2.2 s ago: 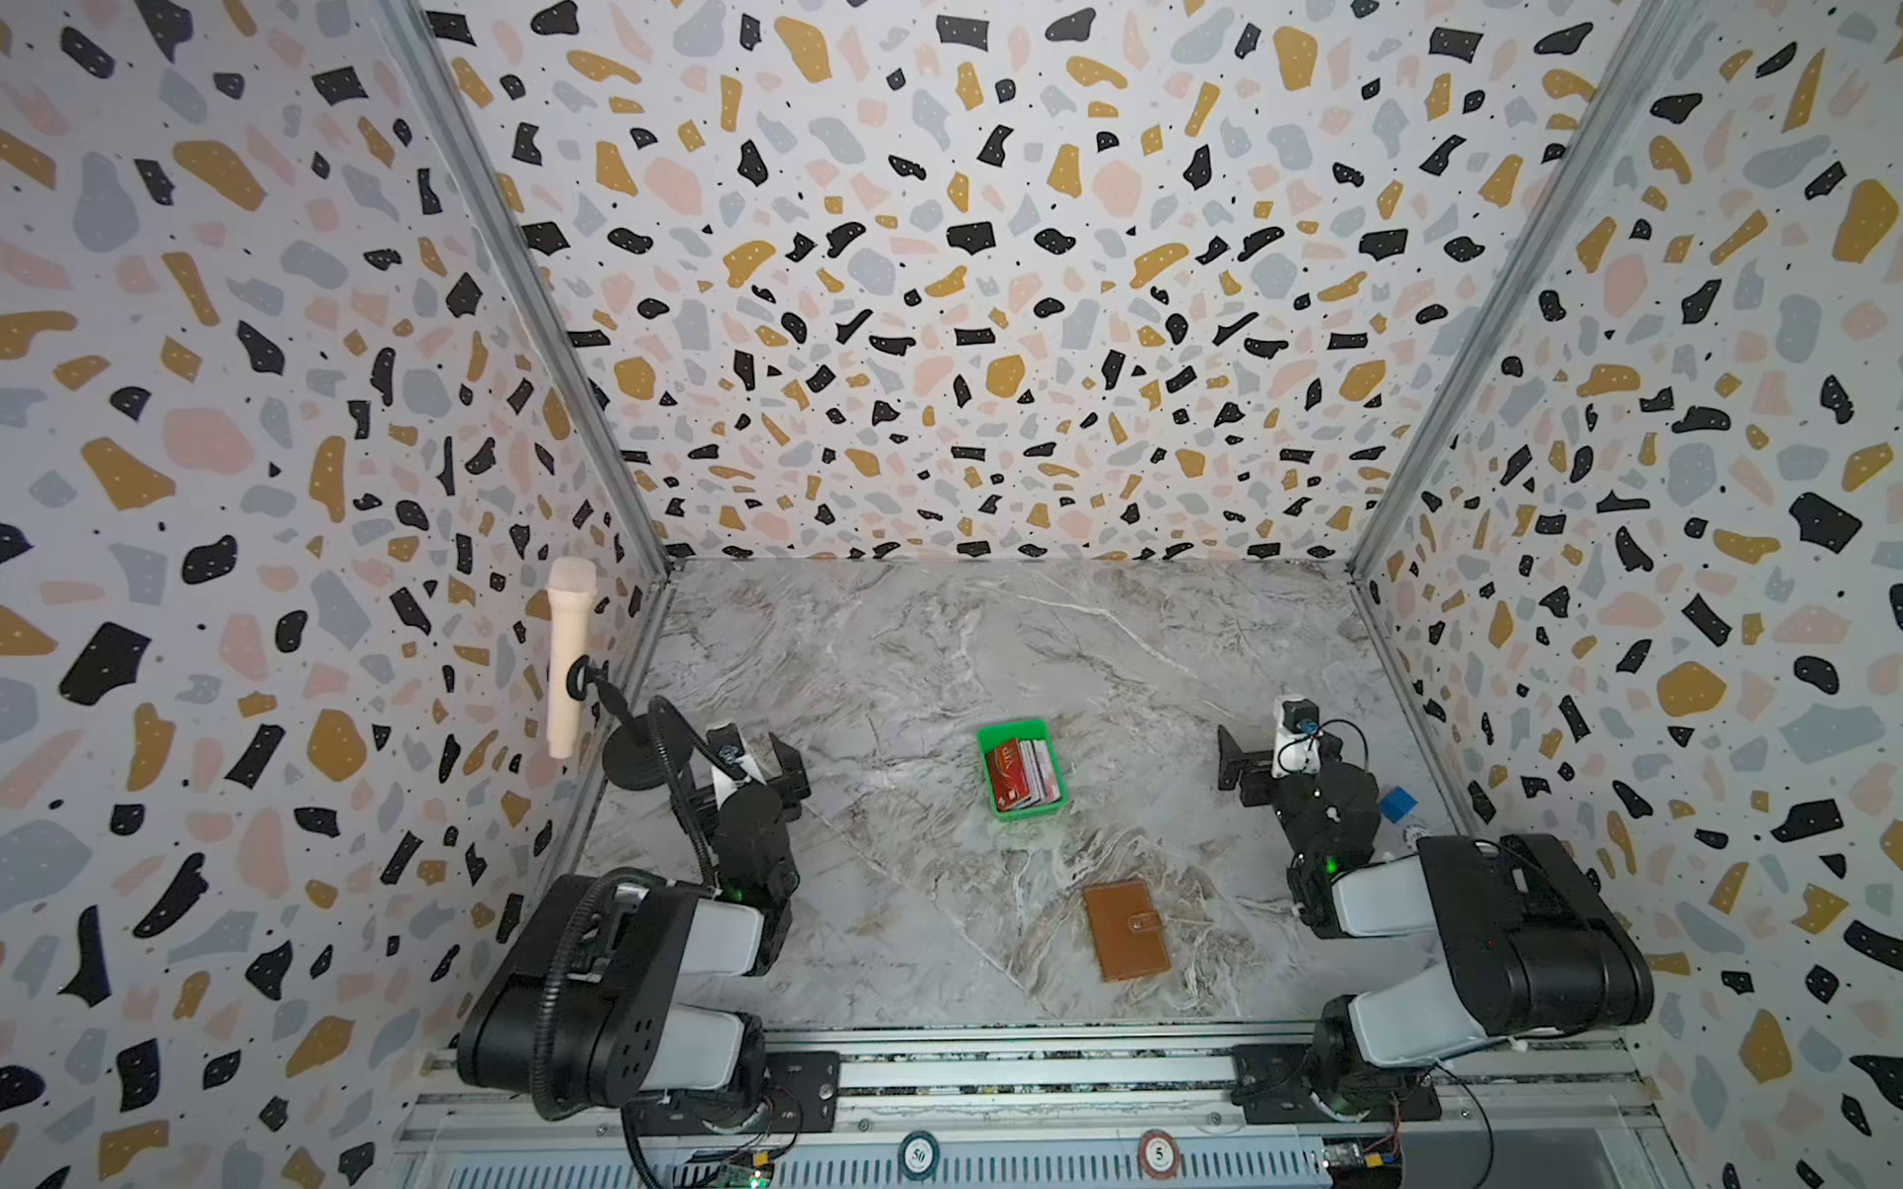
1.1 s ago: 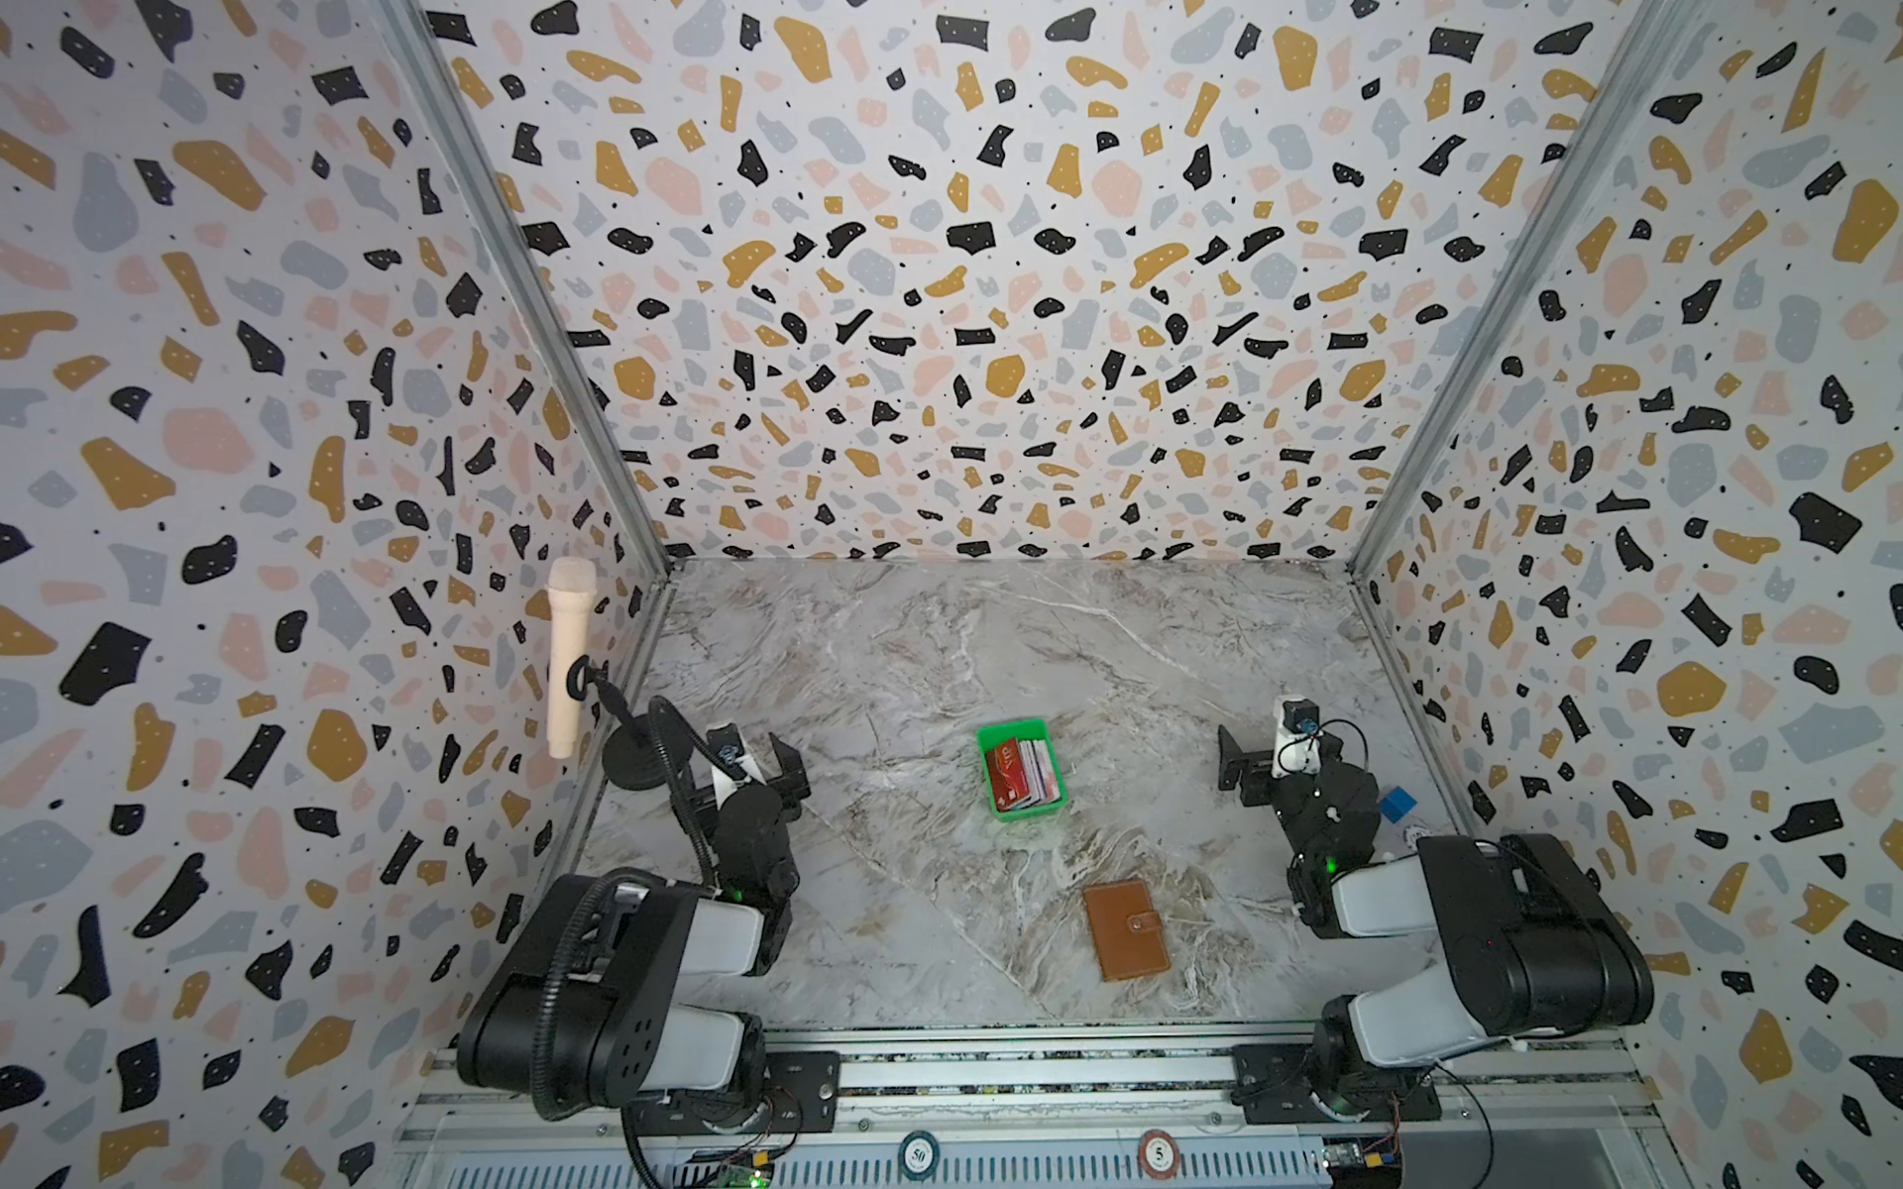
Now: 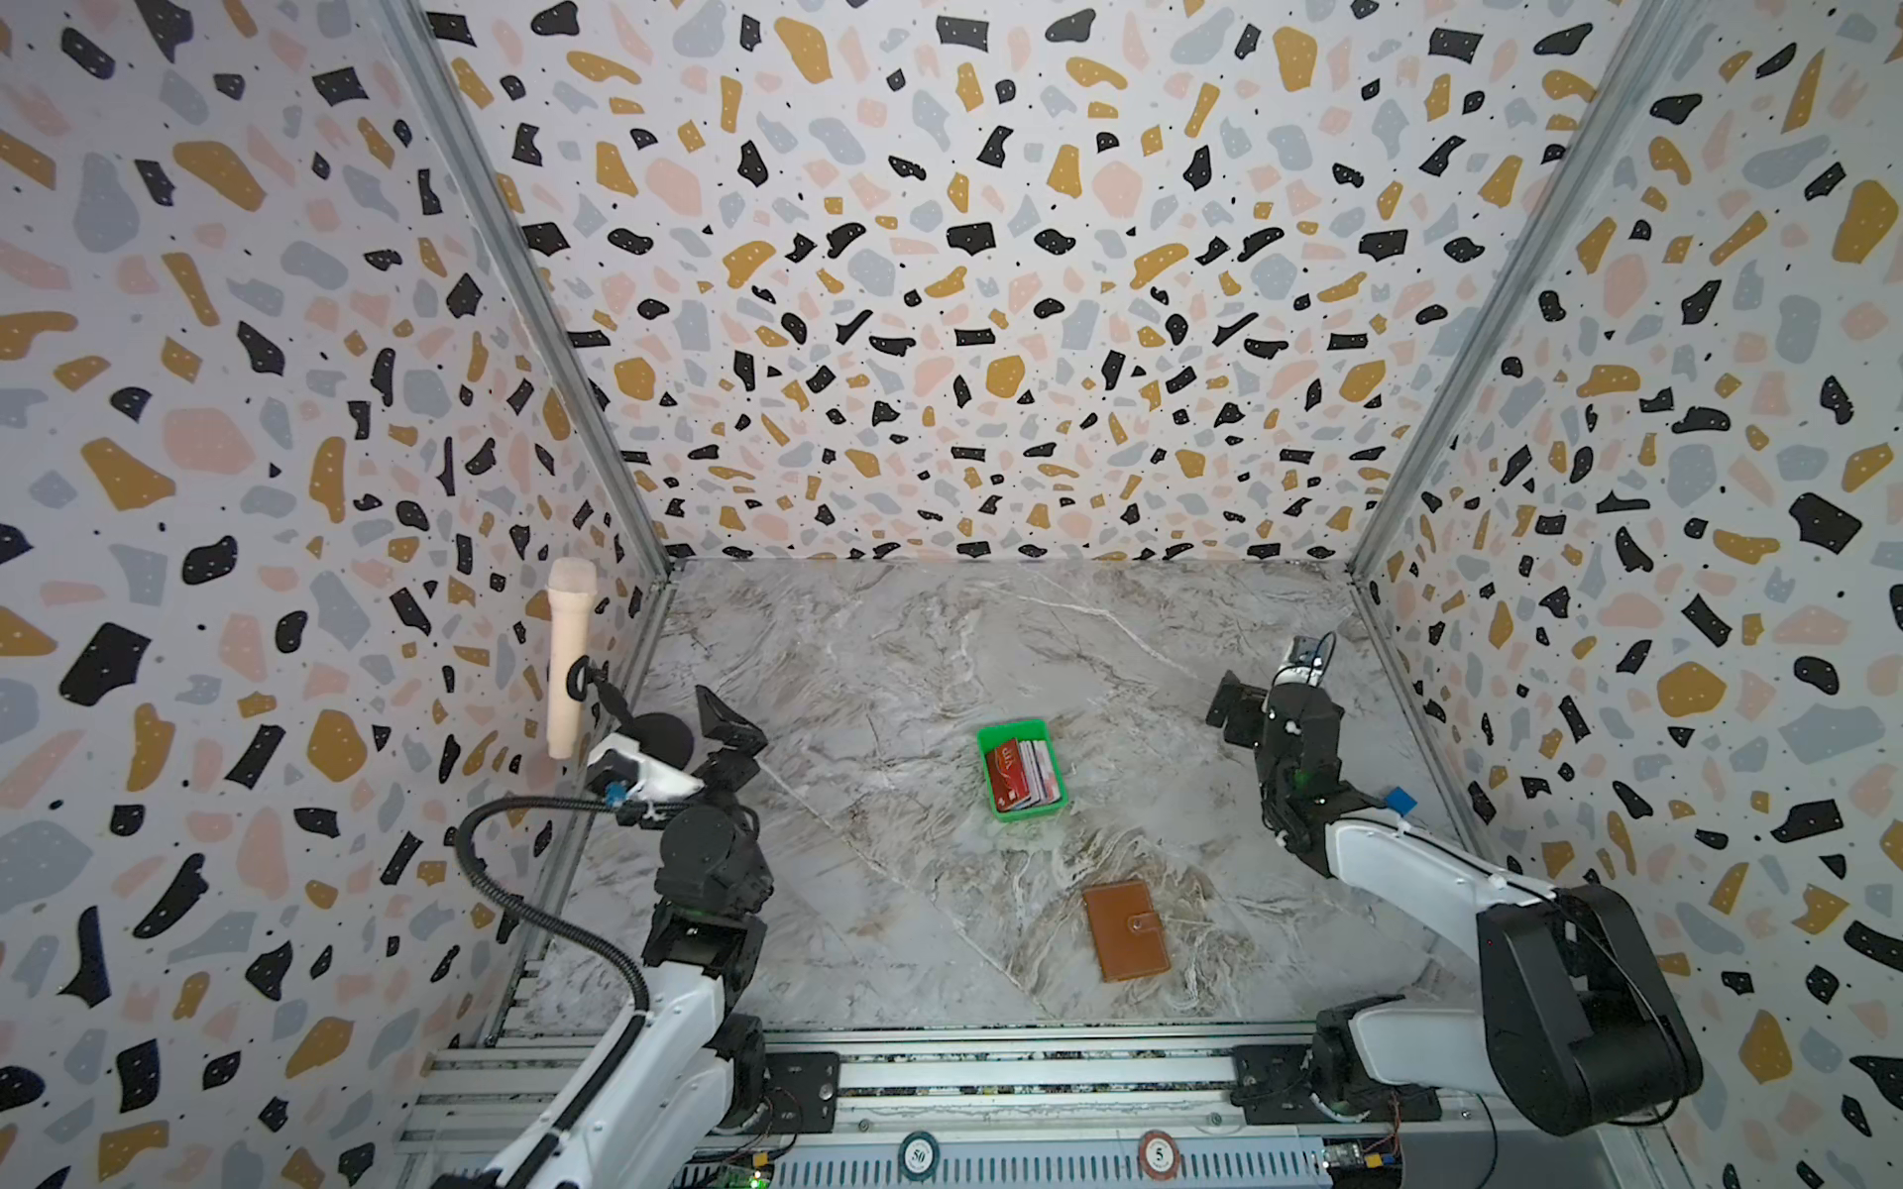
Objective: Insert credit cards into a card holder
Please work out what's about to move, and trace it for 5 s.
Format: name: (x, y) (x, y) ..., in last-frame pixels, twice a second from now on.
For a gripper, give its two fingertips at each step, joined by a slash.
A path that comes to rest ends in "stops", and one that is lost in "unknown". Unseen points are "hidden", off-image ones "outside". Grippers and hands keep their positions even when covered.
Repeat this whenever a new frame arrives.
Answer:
green tray of cards: (1020, 767) (1020, 767) (1020, 767) (1020, 767) (1023, 767) (1028, 765) (1050, 726) stops
robot's left gripper: (635, 747)/(699, 690) (747, 713)/(781, 672) (900, 772)/(940, 761) (901, 803)/(946, 797) (896, 818)/(941, 812) (895, 820)/(940, 815) (897, 817)/(940, 814) (905, 819)/(946, 818) (917, 816)/(957, 822) (952, 848)/(994, 857) (960, 855)/(1000, 864)
robot's right gripper: (1233, 673)/(1305, 693) (1187, 690)/(1244, 713) (1101, 780)/(1150, 778) (1037, 771)/(1092, 763) (1000, 770)/(1059, 757) (1013, 771)/(1056, 762) (1040, 721)/(1079, 718) (1035, 670)/(1098, 668) (1093, 734)/(1153, 727) (1128, 901)/(1169, 900) (1132, 943)/(1160, 946)

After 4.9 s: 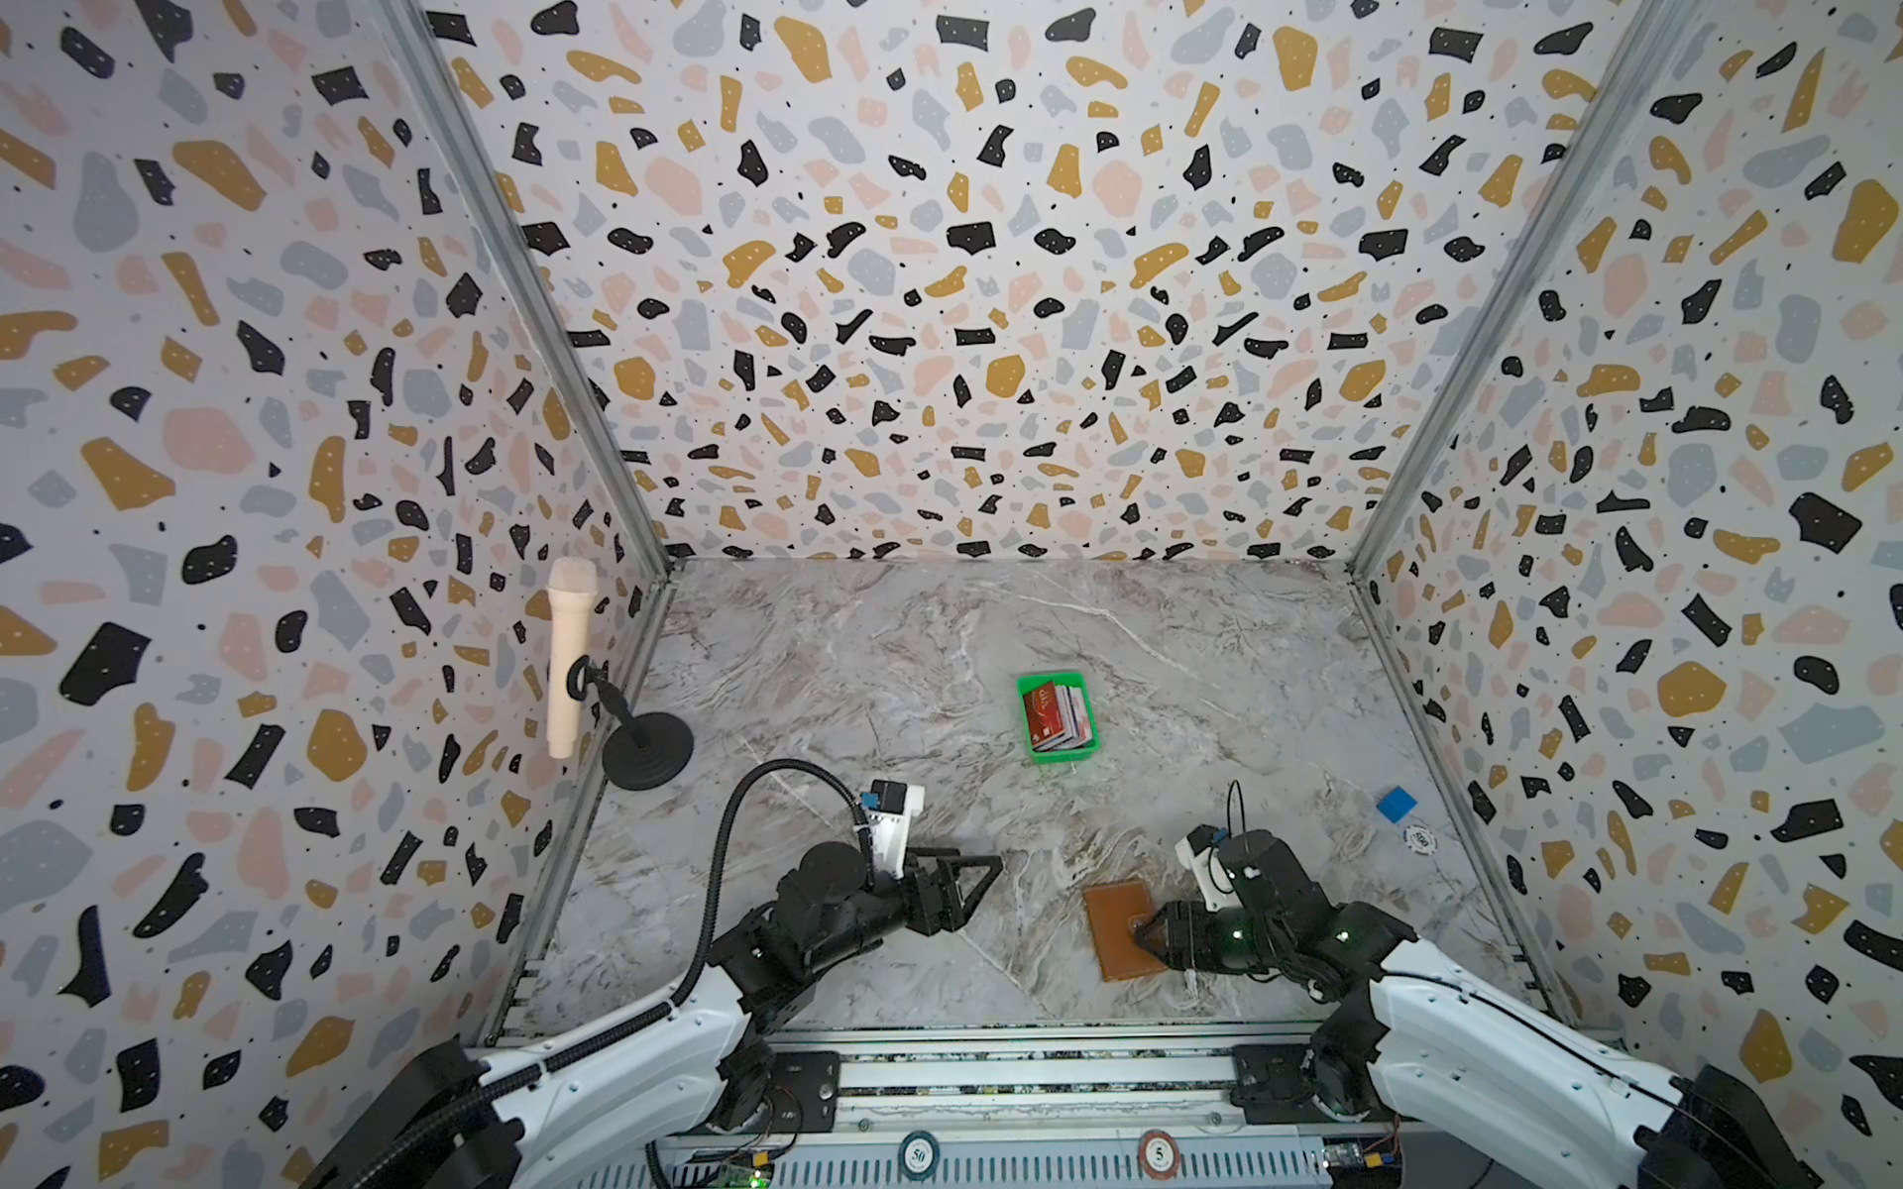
brown leather card holder: (1124, 927) (1100, 919) (1056, 892) (1024, 817) (997, 793) (987, 777) (979, 755) (973, 761) (976, 765) (986, 771) (997, 780)
robot's left gripper: (958, 853)/(999, 863) (966, 871)/(1004, 879) (965, 887)/(1002, 891) (964, 840)/(991, 840) (982, 830)/(991, 832) (986, 806)/(988, 806) (982, 791)/(985, 791) (975, 798)/(979, 797) (973, 797)/(977, 797) (979, 804)/(983, 804) (987, 811)/(991, 812)
robot's right gripper: (1138, 940)/(1170, 944) (1121, 947)/(1130, 948) (1087, 908)/(1088, 908) (1050, 827)/(1050, 827) (1034, 812)/(1035, 812) (1029, 808)/(1046, 799) (990, 765)/(1031, 749) (987, 756)/(1006, 747) (1021, 741)/(1021, 741) (1071, 736)/(1106, 716) (1040, 772)/(1067, 752)

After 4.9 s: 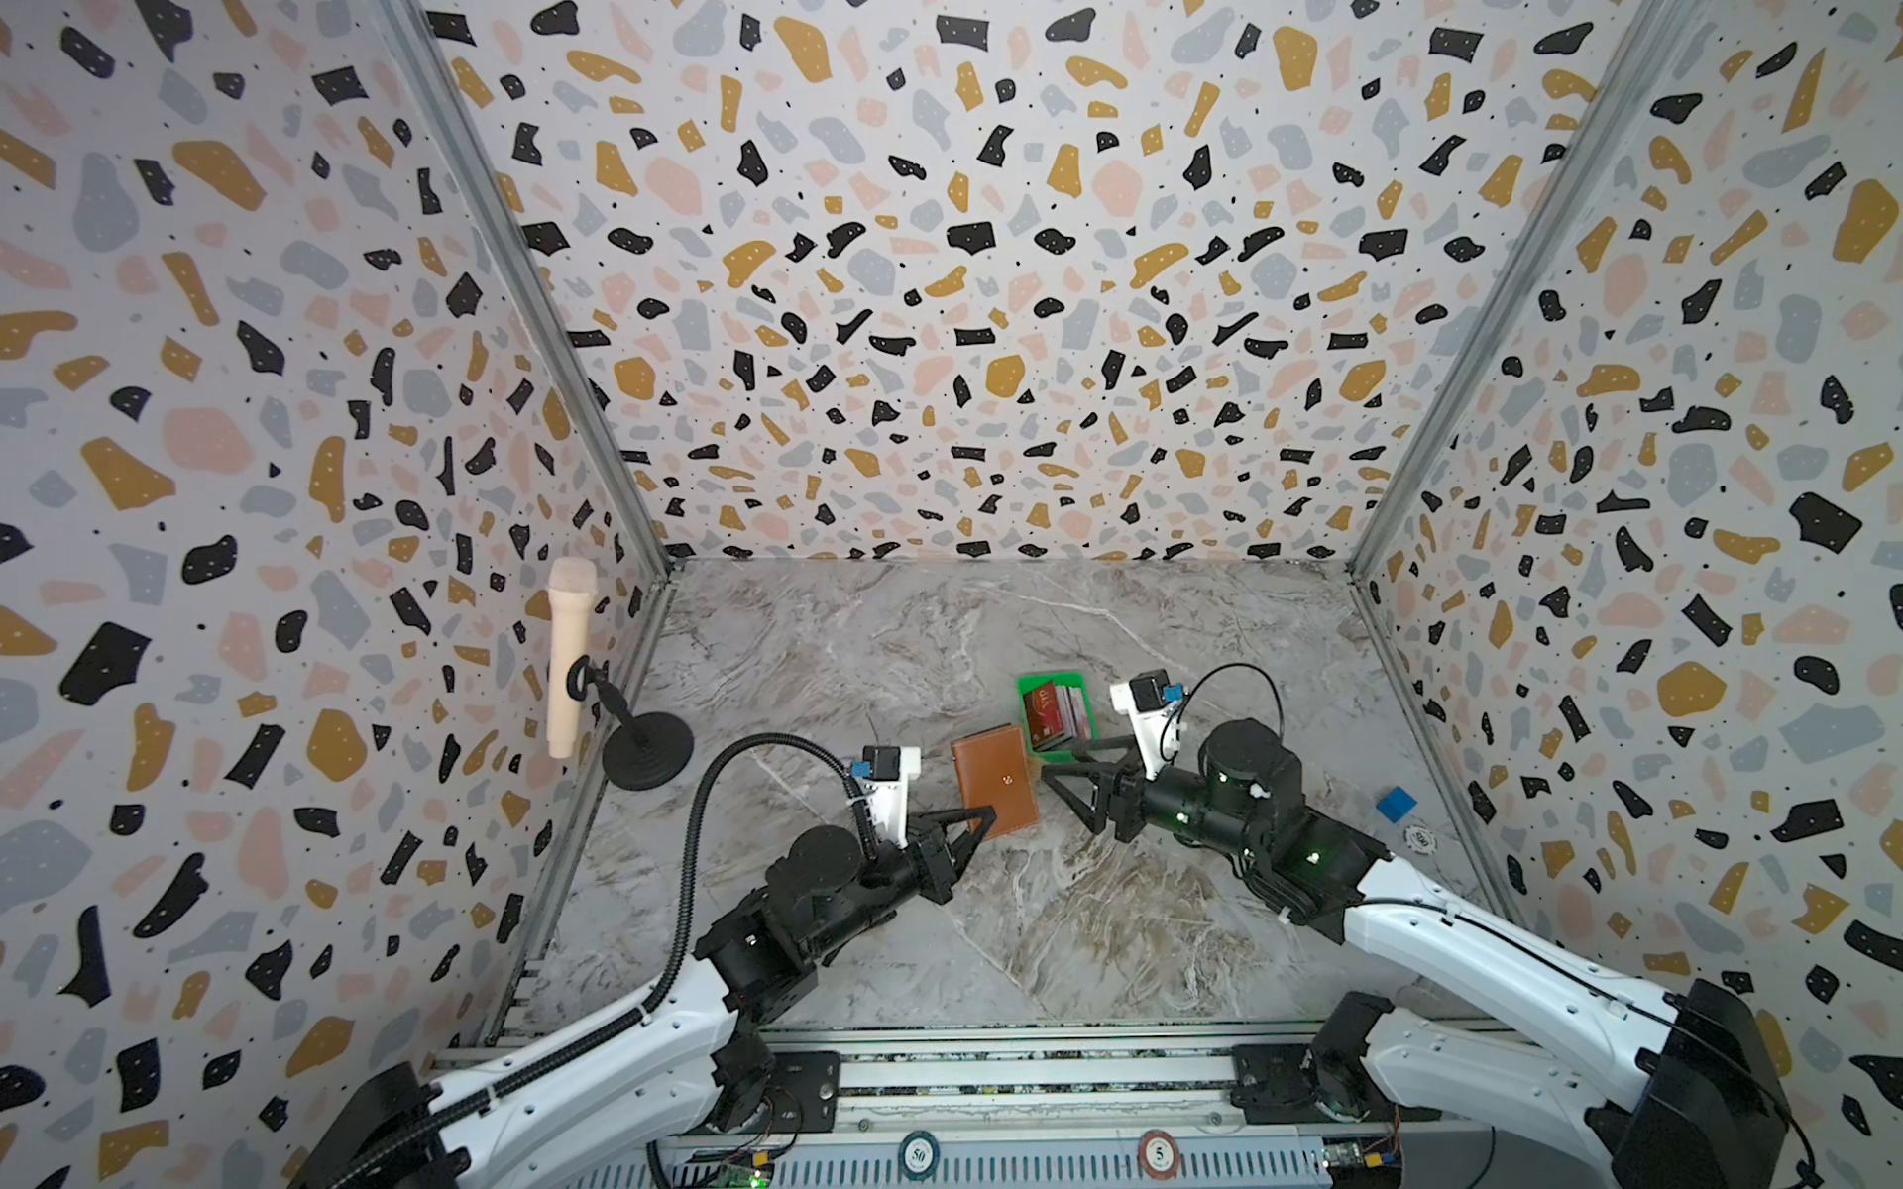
brown leather card holder: (996, 779) (1001, 789) (1016, 845) (1016, 881) (1014, 892) (1014, 892) (1014, 892) (1067, 883) (1097, 871) (1097, 865) (1046, 883)
robot's left gripper: (987, 810)/(991, 811) (992, 814)/(995, 815) (1002, 863)/(1005, 863) (977, 876)/(1007, 876) (970, 867)/(1003, 870) (954, 869)/(977, 871) (946, 890)/(959, 890) (953, 890)/(966, 891) (959, 881)/(978, 882) (966, 871)/(984, 872) (980, 859)/(1000, 860)
robot's right gripper: (1043, 770)/(1071, 750) (1036, 780)/(1050, 772) (1059, 828)/(1060, 828) (1072, 874)/(1073, 874) (1028, 866)/(1028, 866) (1054, 854)/(1055, 854) (1094, 881)/(1103, 880) (1065, 830)/(1086, 822) (1056, 841)/(1084, 829) (1052, 883)/(1079, 870) (1003, 917)/(1027, 899)

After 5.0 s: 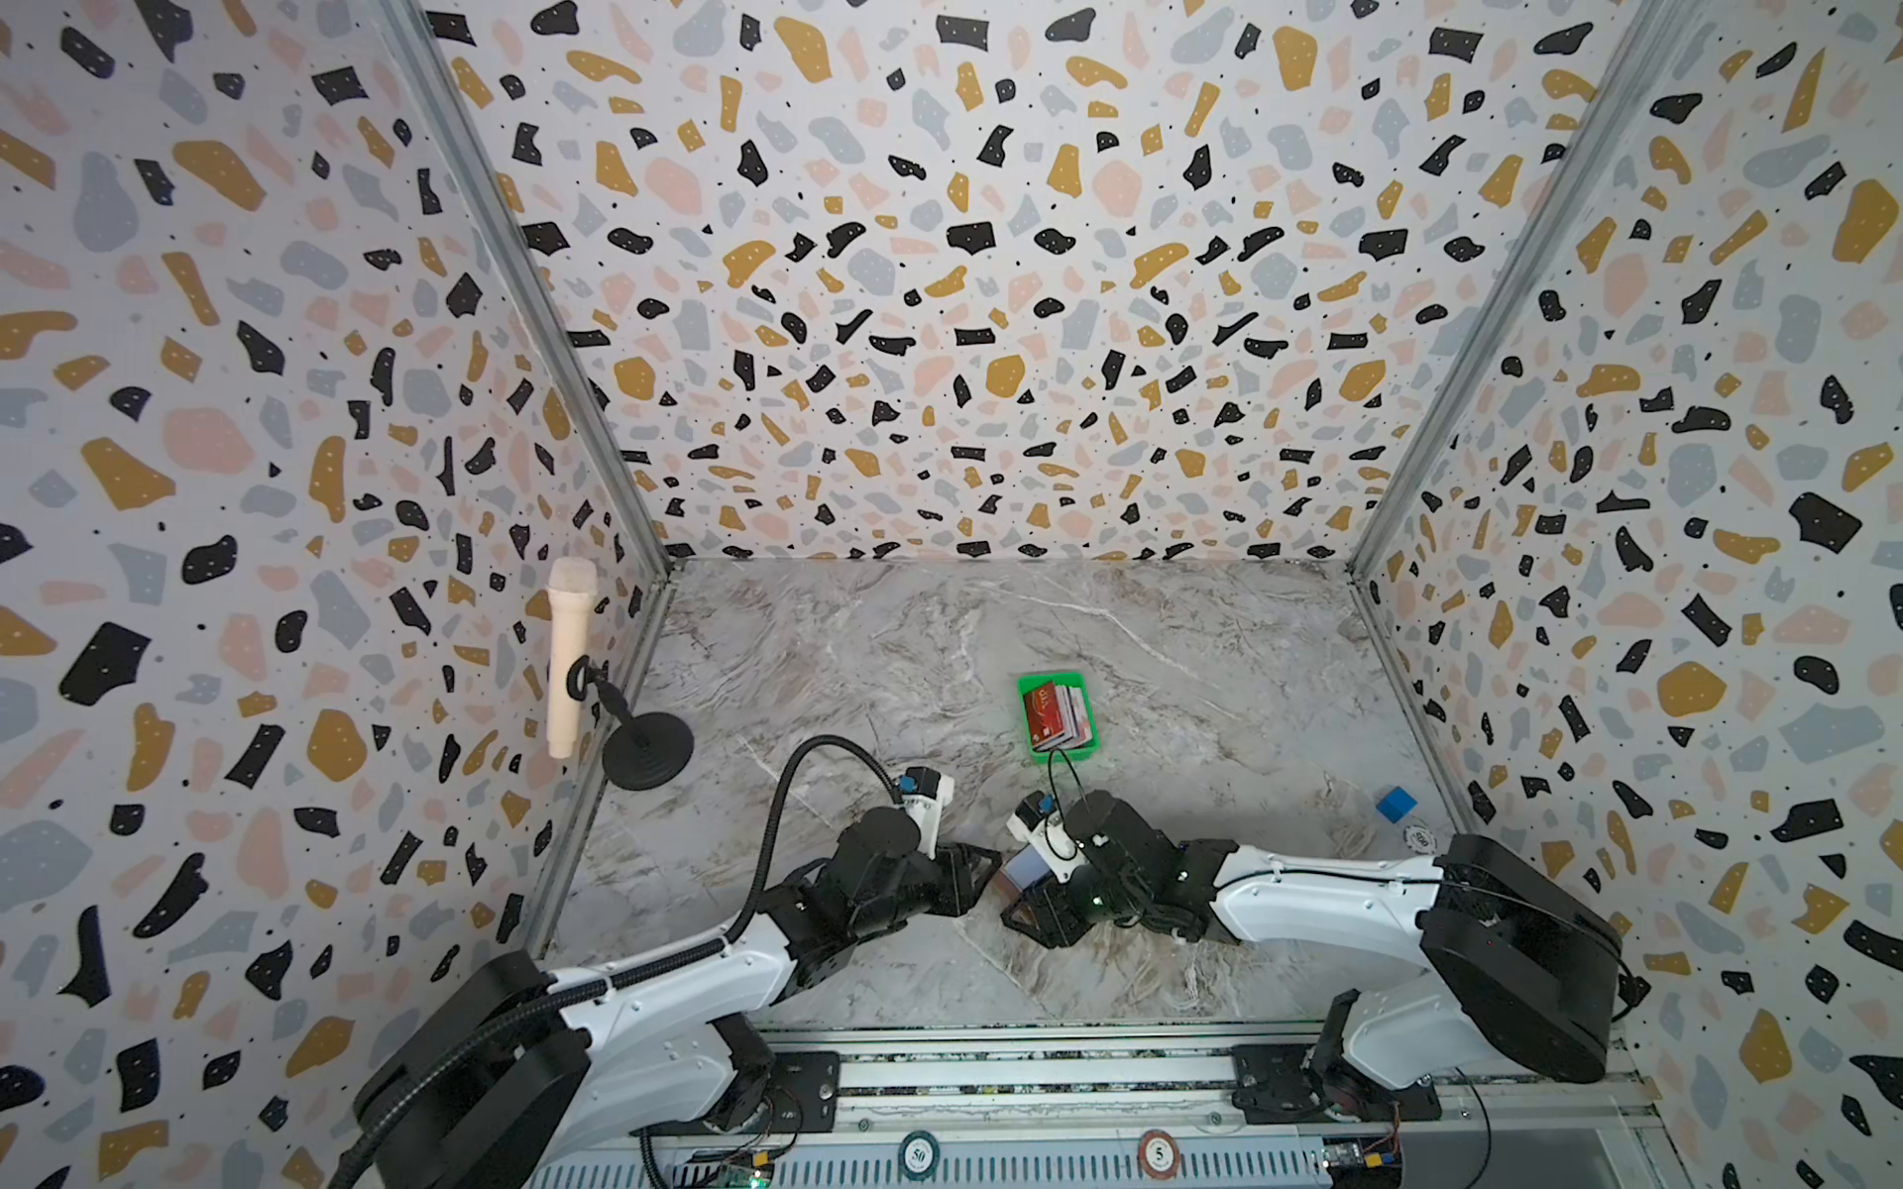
robot's left gripper: (979, 858)/(999, 859) (963, 865)/(993, 865) (977, 881)/(979, 881) (991, 853)/(993, 854) (1013, 837)/(1017, 838) (993, 799)/(1020, 807) (981, 829)/(1008, 832) (986, 834)/(1006, 833) (981, 875)/(987, 875) (986, 867)/(987, 867) (999, 852)/(999, 852)
robot's right gripper: (1004, 918)/(1028, 900) (993, 921)/(1016, 901) (1000, 914)/(1024, 894) (1070, 829)/(1100, 819) (1050, 878)/(1069, 867) (1021, 894)/(1037, 885) (1010, 888)/(1025, 880) (1010, 888)/(1025, 880) (1014, 875)/(1030, 867) (1055, 847)/(1073, 840) (1053, 867)/(1073, 860)

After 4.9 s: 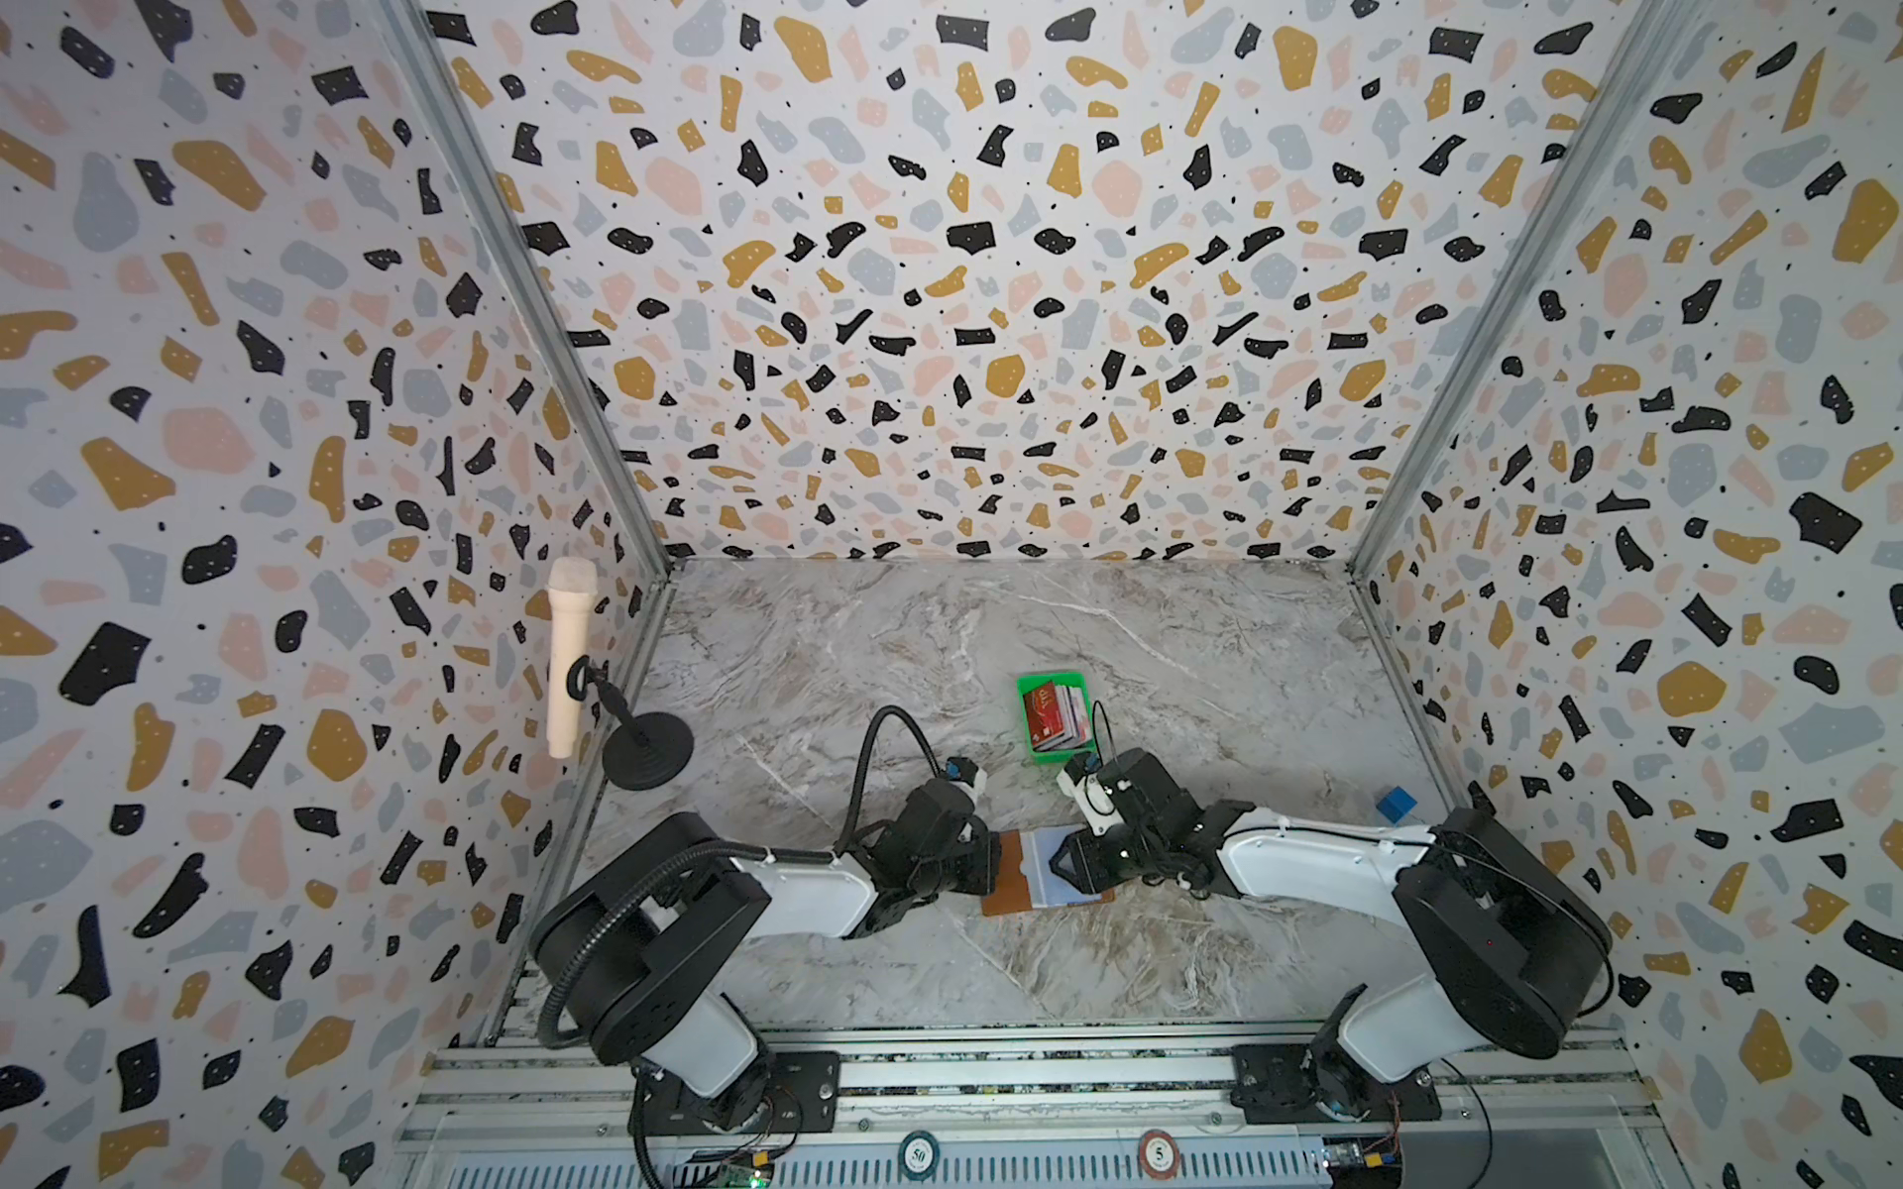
robot's left gripper: (998, 852)/(999, 852) (999, 852)/(1000, 853) (1005, 853)/(1005, 853) (1010, 853)/(1011, 853) (1008, 857)/(1009, 857) (1006, 859)/(1007, 859) (1019, 859)/(1020, 859) (1028, 875)/(1029, 875) stops

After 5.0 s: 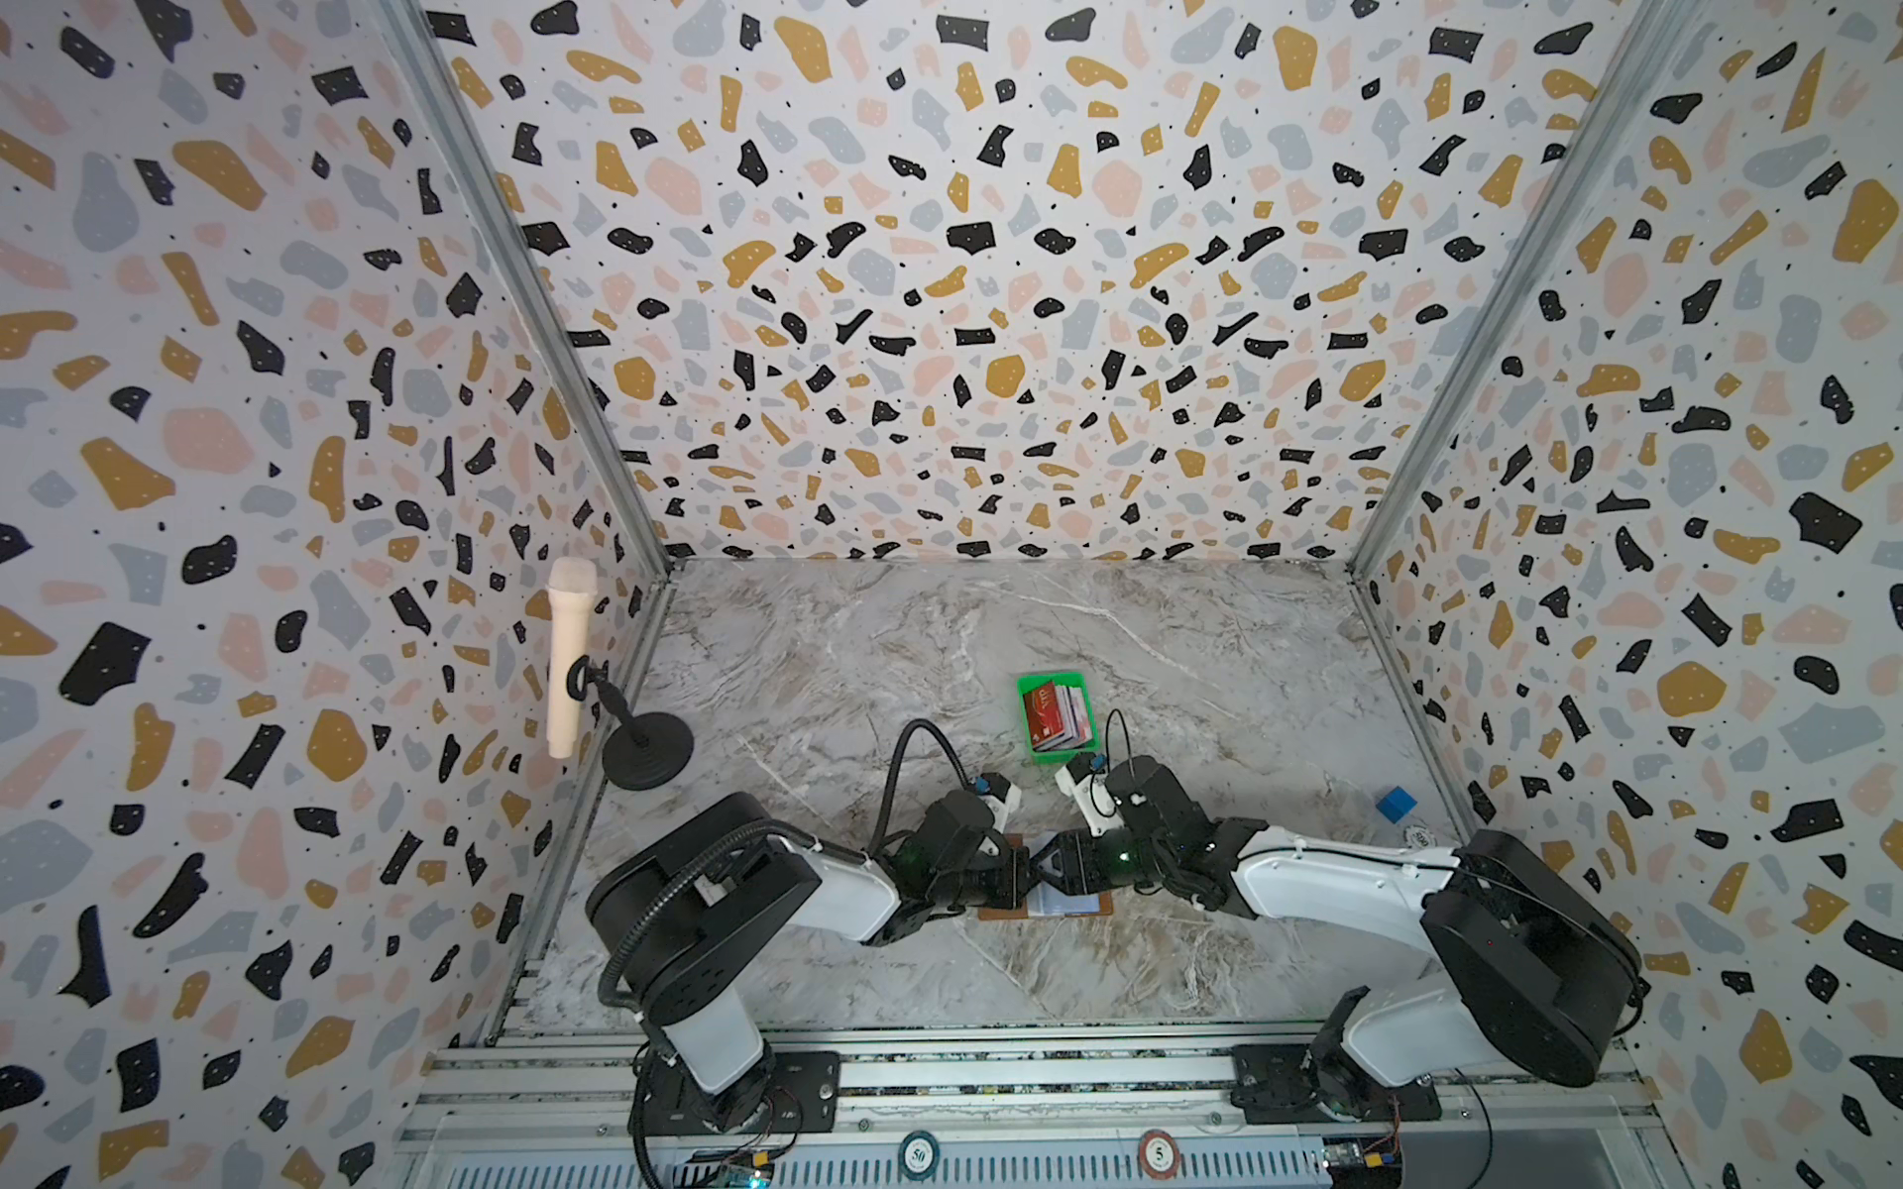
brown leather card holder: (1044, 874) (1044, 874) (1044, 874) (1044, 874) (1044, 874) (1042, 876) (1040, 879) (1038, 883) (1038, 883) (1012, 891) (997, 901)
robot's left gripper: (1042, 876)/(1042, 876) (1041, 875)/(1042, 875) (1041, 875)/(1042, 875) (1041, 875)/(1042, 875) (1041, 876)/(1042, 876) (1041, 865)/(1043, 865) (1026, 856)/(1035, 856) (1019, 878)/(1026, 878) (1020, 876)/(1027, 876) (996, 861)/(1005, 860) (980, 855)/(992, 854)
robot's right gripper: (1029, 868)/(1051, 864) (1059, 852)/(1080, 849) (1063, 844)/(1083, 838) (1065, 842)/(1069, 840) (1054, 854)/(1054, 854) (1043, 862)/(1043, 862) (1032, 872)/(1032, 872) (1031, 865)/(1033, 864) (1044, 870)/(1067, 862) (1017, 890)/(1040, 880) (967, 907)/(990, 888)

